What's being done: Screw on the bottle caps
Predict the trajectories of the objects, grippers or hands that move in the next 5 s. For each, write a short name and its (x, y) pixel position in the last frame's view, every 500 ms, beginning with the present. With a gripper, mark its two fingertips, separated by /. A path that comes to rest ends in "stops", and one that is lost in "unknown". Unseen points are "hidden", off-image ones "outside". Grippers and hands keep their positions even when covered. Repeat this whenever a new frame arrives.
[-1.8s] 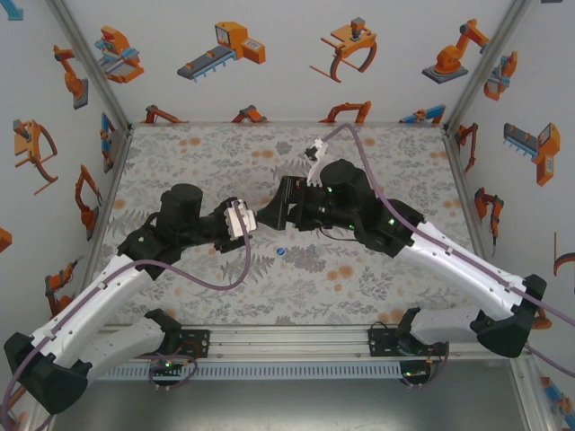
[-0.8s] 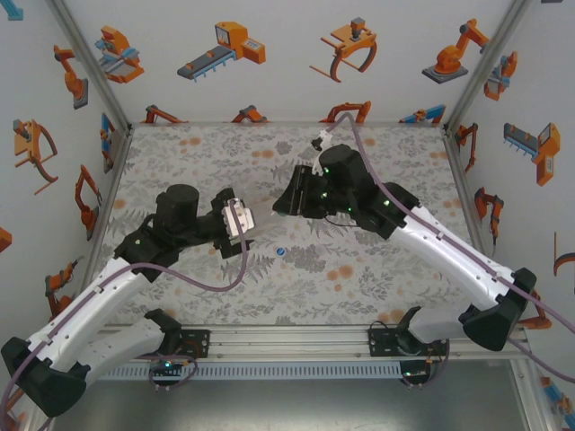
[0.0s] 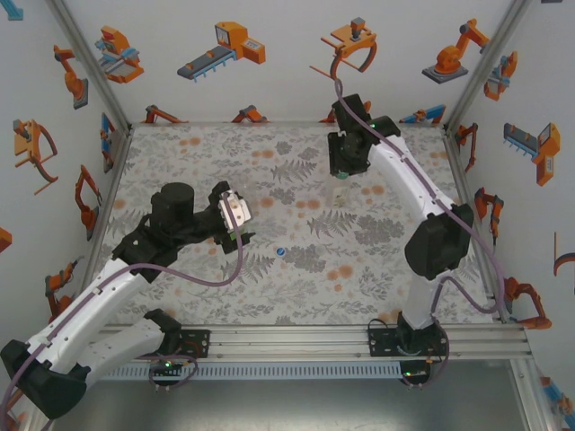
clear bottle with lime label: (235, 225) (235, 225) (235, 225) (235, 225) (235, 225) (234, 224) (233, 224) (230, 221) (231, 220) (256, 208) (279, 198)
robot's left gripper: (251, 198)/(261, 228) (251, 197)/(261, 227) (246, 192)/(259, 221) (219, 169)/(241, 190) (213, 164)/(237, 183) (212, 164)/(237, 183) (212, 164)/(237, 183) (213, 164)/(237, 183) (213, 164)/(237, 184) (222, 167)/(244, 190) (239, 179)/(253, 208)
robot's right gripper: (334, 158)/(348, 158) (342, 156)/(355, 156) (342, 147)/(362, 147) (323, 157)/(343, 153) (264, 209)/(276, 196) (237, 228)/(250, 205) (221, 230)/(234, 209) (217, 224)/(230, 206) (219, 221)/(229, 208) (242, 209)/(252, 195) (277, 190)/(288, 175)

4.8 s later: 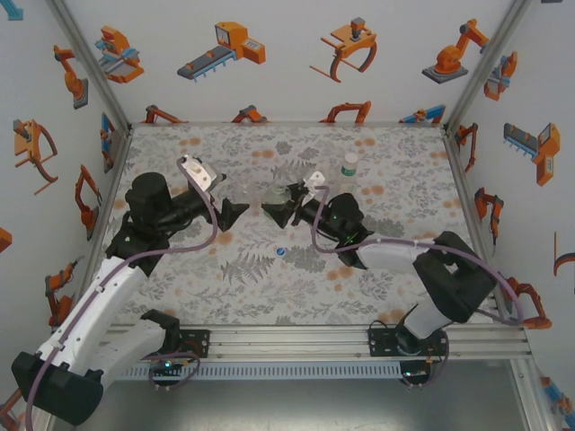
clear bottle with lime label: (275, 199) (285, 197) (271, 200) (254, 202) (249, 202) (248, 201) (249, 202) (246, 200) (239, 200) stops
robot's left gripper: (230, 170)/(249, 196) (247, 188)/(255, 222) (248, 186)/(254, 225) (252, 186)/(255, 223) (254, 188)/(256, 221) (256, 196)/(257, 218) (257, 199)/(257, 220) (253, 194)/(256, 215) (243, 192)/(250, 213) stops
robot's right gripper: (267, 195)/(278, 181) (278, 194)/(285, 175) (270, 200)/(270, 177) (252, 204)/(249, 181) (249, 204)/(247, 180) (247, 205)/(246, 181) (250, 206)/(250, 180) (285, 191)/(294, 171) (302, 191)/(318, 189) (299, 215)/(317, 213) (314, 230)/(330, 230)

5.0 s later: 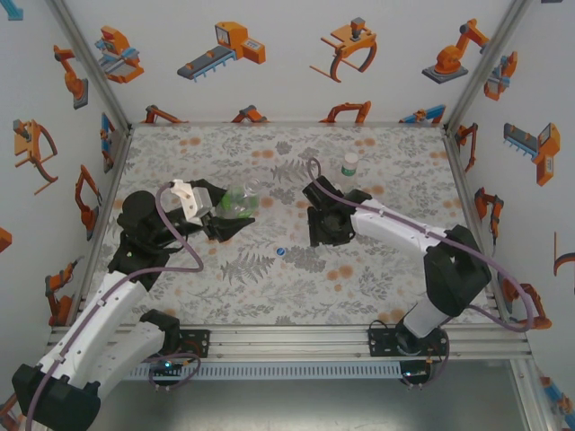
clear bottle with lime label: (240, 200) (240, 200) (240, 200) (240, 200) (240, 200) (240, 200) (240, 200) (241, 200) (247, 202) (254, 216) (260, 224)
white bottle cap: (317, 244) hidden hidden hidden hidden hidden hidden hidden hidden hidden (300, 223)
robot's left gripper: (244, 193)/(250, 214) (244, 193)/(251, 214) (244, 193)/(251, 213) (244, 193)/(251, 213) (245, 192)/(251, 213) (245, 193)/(251, 213) (245, 193)/(251, 213) (245, 194)/(251, 214) (252, 197)/(257, 217) (259, 211)/(262, 232) (262, 218)/(263, 240)
robot's right gripper: (314, 231)/(330, 230) (315, 234)/(328, 234) (312, 232)/(327, 231) (312, 236)/(326, 236) (312, 236)/(324, 236) (312, 237)/(324, 237) (311, 237)/(323, 236) (312, 236)/(322, 235) (305, 213)/(316, 211) (296, 204)/(303, 196) (296, 219)/(299, 206)

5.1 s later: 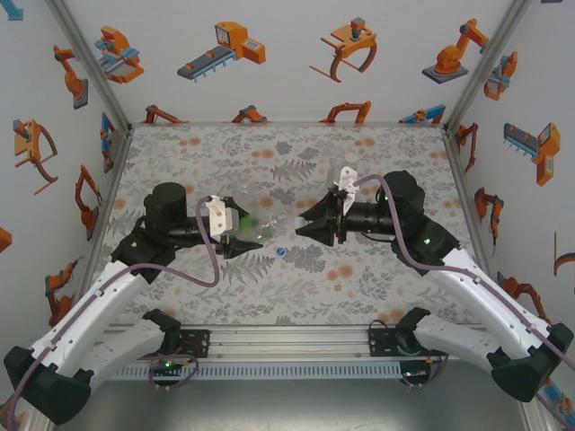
clear bottle with lime label: (261, 225) (264, 229) (266, 231) (267, 234) (267, 238) (267, 239) stops
white bottle cap: (300, 223) (299, 222) (298, 224) (296, 227) (295, 229) (294, 230) (293, 232) (292, 233) stops
robot's left gripper: (262, 220)/(263, 242) (266, 222)/(267, 243) (268, 226)/(268, 247) (270, 229)/(269, 250) (272, 232)/(270, 253) (272, 234)/(270, 254) (271, 236)/(269, 256) (271, 236)/(269, 256) stops
robot's right gripper: (296, 219)/(298, 206) (296, 222)/(298, 207) (295, 225)/(296, 209) (293, 227)/(293, 212) (291, 231)/(291, 215) (293, 236)/(292, 220) (288, 235)/(287, 219) (288, 237)/(287, 220) (290, 238)/(289, 222) (289, 241)/(287, 225) (289, 243)/(286, 227)

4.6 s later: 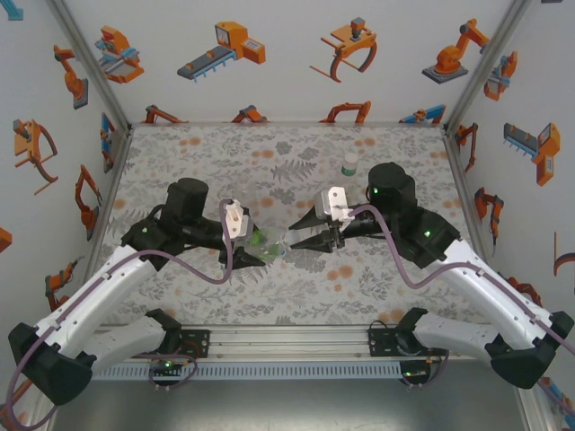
clear bottle with lime label: (265, 243) (264, 243) (263, 242) (259, 236) (255, 223) (252, 219) (254, 221) (257, 226) (261, 233) (263, 239) (264, 242)
white bottle cap: (291, 237) (290, 236) (289, 234) (283, 227) (279, 209) (273, 203) (274, 204) (280, 211) (286, 225) (287, 234) (287, 238)
robot's left gripper: (271, 238)/(268, 259) (272, 240)/(268, 261) (270, 236)/(268, 257) (265, 230)/(265, 252) (260, 217)/(264, 238) (256, 212)/(261, 231) (256, 211)/(262, 231) (262, 219)/(265, 240) (264, 225)/(265, 246) (267, 236)/(266, 257) (268, 237)/(266, 259)
robot's right gripper: (289, 242)/(287, 225) (289, 244)/(286, 227) (286, 235)/(285, 219) (283, 223)/(285, 209) (282, 196)/(287, 189) (284, 185)/(290, 186) (282, 181)/(289, 183) (285, 184)/(298, 178) (292, 229)/(297, 205) (290, 248)/(287, 222) (283, 248)/(279, 227)

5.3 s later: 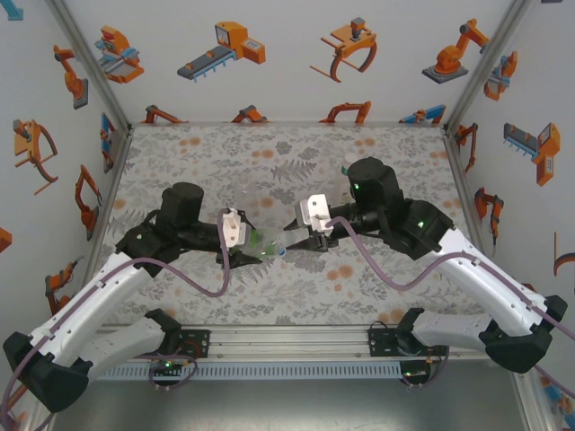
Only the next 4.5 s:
clear bottle with lime label: (264, 242) (264, 244) (262, 239) (258, 231) (255, 224) (256, 224) (259, 232) (264, 244) stops
white bottle cap: (287, 239) (287, 242) (285, 234) (282, 224) (278, 214) (279, 212) (282, 224) (286, 241) stops
robot's left gripper: (268, 237)/(266, 259) (269, 238)/(267, 260) (270, 242)/(266, 263) (263, 231)/(263, 252) (258, 217)/(262, 238) (253, 209)/(259, 230) (265, 230)/(266, 252) (269, 240)/(266, 262) stops
robot's right gripper: (282, 246)/(279, 229) (286, 249)/(282, 232) (287, 254)/(283, 237) (279, 233)/(281, 218) (281, 202)/(288, 197) (282, 192)/(288, 196) (283, 210)/(296, 196) (286, 248)/(286, 226) (282, 247)/(280, 228) (280, 239)/(280, 236)

